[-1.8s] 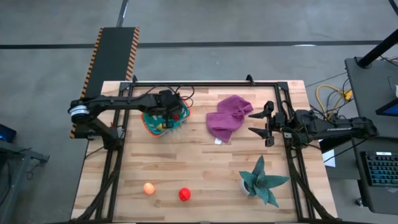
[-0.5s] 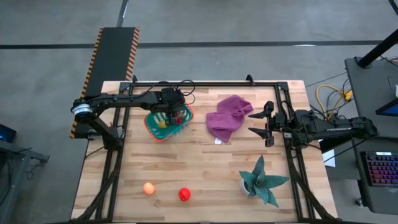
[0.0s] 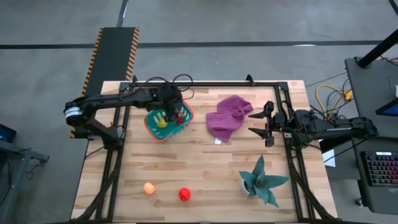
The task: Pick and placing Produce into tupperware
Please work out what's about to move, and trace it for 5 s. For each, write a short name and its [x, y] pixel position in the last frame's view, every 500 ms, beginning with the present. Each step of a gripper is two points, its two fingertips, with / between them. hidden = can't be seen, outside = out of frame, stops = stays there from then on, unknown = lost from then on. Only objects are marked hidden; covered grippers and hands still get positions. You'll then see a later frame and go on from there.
yellow lemon: [162, 123] [164, 131] [165, 131] [164, 129] [163, 126] [162, 124] [162, 124] [163, 127] [165, 128] stops
robot's left gripper: [175, 96]/[176, 104] [175, 75]/[180, 84] [179, 71]/[185, 83] [182, 85]/[186, 105] [172, 119]/[175, 140] [158, 143]/[160, 165] [142, 164]/[149, 179] [133, 178]/[146, 189] [136, 179]/[150, 188] [141, 184]/[154, 194] [144, 185]/[156, 197]

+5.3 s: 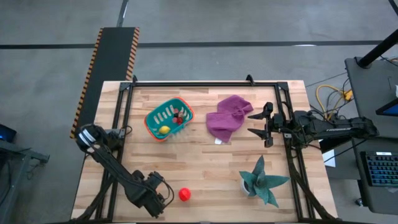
peach: hidden hidden hidden hidden hidden hidden [156, 184] [173, 181] [195, 185] [192, 191] [189, 197]
robot's left gripper: [146, 185]/[156, 197] [145, 183]/[155, 195] [146, 183]/[154, 195] [147, 185]/[153, 193] [147, 185]/[152, 193] [146, 186]/[151, 195] [156, 179]/[160, 188] [178, 173]/[181, 183] [201, 178]/[198, 191] [198, 193]/[191, 207] [198, 193]/[190, 206]

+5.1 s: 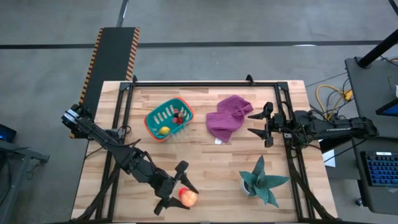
peach: [188, 198] [191, 170] [187, 144] [183, 139] [182, 131] [167, 122] [153, 115] [153, 115] [159, 116] [163, 113] hidden
robot's left gripper: [198, 193]/[190, 206] [201, 172]/[199, 187] [182, 129]/[190, 139] [182, 129]/[190, 139] [180, 122]/[189, 132] [166, 108]/[174, 116] [151, 107]/[158, 114] [152, 108]/[160, 114] [159, 109]/[166, 114] [163, 108]/[171, 113] [170, 108]/[177, 113]

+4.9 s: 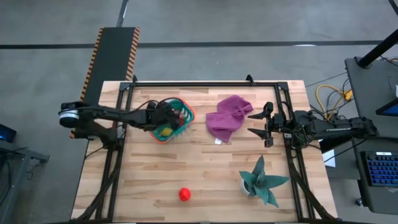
robot's left gripper: [169, 108]/[176, 113] [171, 106]/[178, 112] [171, 108]/[178, 114] [172, 109]/[179, 117] [175, 100]/[183, 110] [192, 120]/[188, 135] [192, 125]/[185, 141] [184, 134]/[180, 152] [174, 154]/[173, 173] [182, 168]/[184, 185] [190, 153]/[194, 170]

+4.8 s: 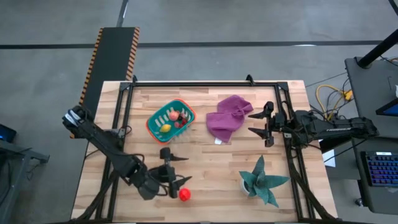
robot's left gripper: [188, 159]/[191, 176] [195, 152]/[197, 169] [196, 172]/[193, 190] [183, 177]/[184, 193] [183, 188]/[186, 201] [176, 186]/[182, 198] [178, 186]/[186, 196] [181, 190]/[188, 201] stops

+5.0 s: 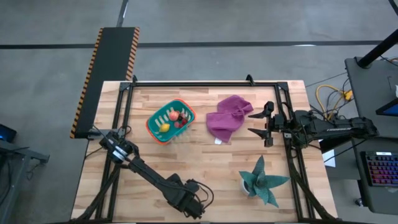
robot's left gripper: [181, 190]/[187, 200] [181, 190]/[186, 200] [181, 182]/[186, 192] [189, 143]/[194, 154] [183, 105]/[189, 114] [175, 102]/[180, 111] [165, 113]/[170, 122] [168, 116]/[173, 127] [168, 105]/[172, 118] [224, 99]/[223, 115] [202, 107]/[201, 117]

